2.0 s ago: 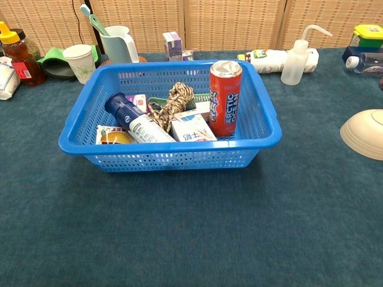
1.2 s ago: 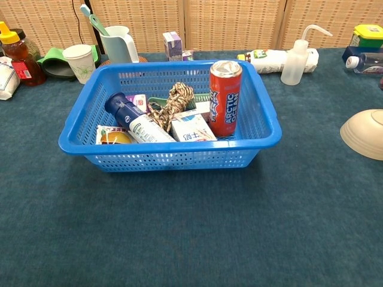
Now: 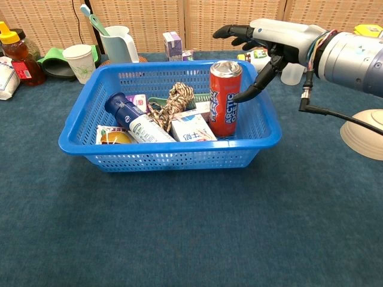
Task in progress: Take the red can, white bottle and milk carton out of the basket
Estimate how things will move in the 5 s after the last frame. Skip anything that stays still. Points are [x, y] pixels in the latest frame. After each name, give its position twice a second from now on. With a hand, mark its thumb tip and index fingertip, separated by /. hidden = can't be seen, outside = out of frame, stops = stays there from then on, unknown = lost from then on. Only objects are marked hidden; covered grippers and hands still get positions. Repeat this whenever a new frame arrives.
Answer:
red soda can: [224, 99] [224, 99] [226, 100] [219, 78] [282, 0] [317, 47] [291, 84] stops
left robot hand: outside outside outside outside outside outside outside outside outside [44, 95]/[107, 17] [103, 117]/[160, 59]
right robot hand: [233, 100]/[214, 36] [227, 97]/[209, 49] [220, 87]/[213, 65] [214, 63]/[208, 37] outside [314, 36]/[309, 11] [311, 69]/[297, 4] [326, 59]/[323, 0] outside outside outside

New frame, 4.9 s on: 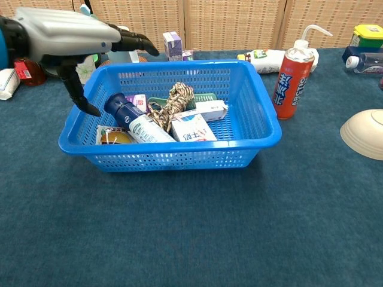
white bottle with blue cap: [141, 125] [141, 125] [141, 125] [141, 125] [146, 124] [156, 75] [83, 24] [13, 42] [47, 78] [87, 93] [87, 93]
white and blue milk carton: [193, 132] [193, 132] [193, 132] [193, 132] [196, 131] [201, 129] stops
left robot hand: [99, 114]/[158, 54] [115, 128]/[170, 79] [120, 131]/[173, 87] [121, 132]/[174, 92] [126, 126]/[148, 108] [134, 77]/[152, 56] [62, 19]/[87, 2] outside [22, 58]/[40, 8] [49, 40]/[90, 0] [113, 79]/[163, 33]

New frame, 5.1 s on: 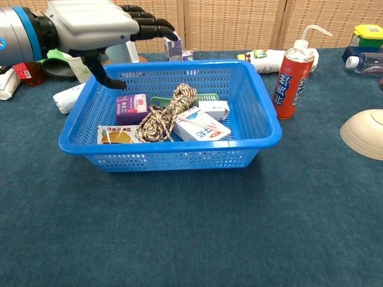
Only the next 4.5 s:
white and blue milk carton: [201, 129] [201, 129] [201, 129] [201, 129] [198, 130] [194, 116] [157, 89] [65, 80] [35, 108] [40, 132]
left robot hand: [126, 87]/[177, 39] [141, 107]/[197, 72] [171, 134]/[224, 96] [180, 141]/[237, 106] [182, 143]/[232, 118] [186, 127]/[219, 106] [154, 102]/[180, 71] [62, 94]/[84, 60] [22, 112]/[51, 65] outside

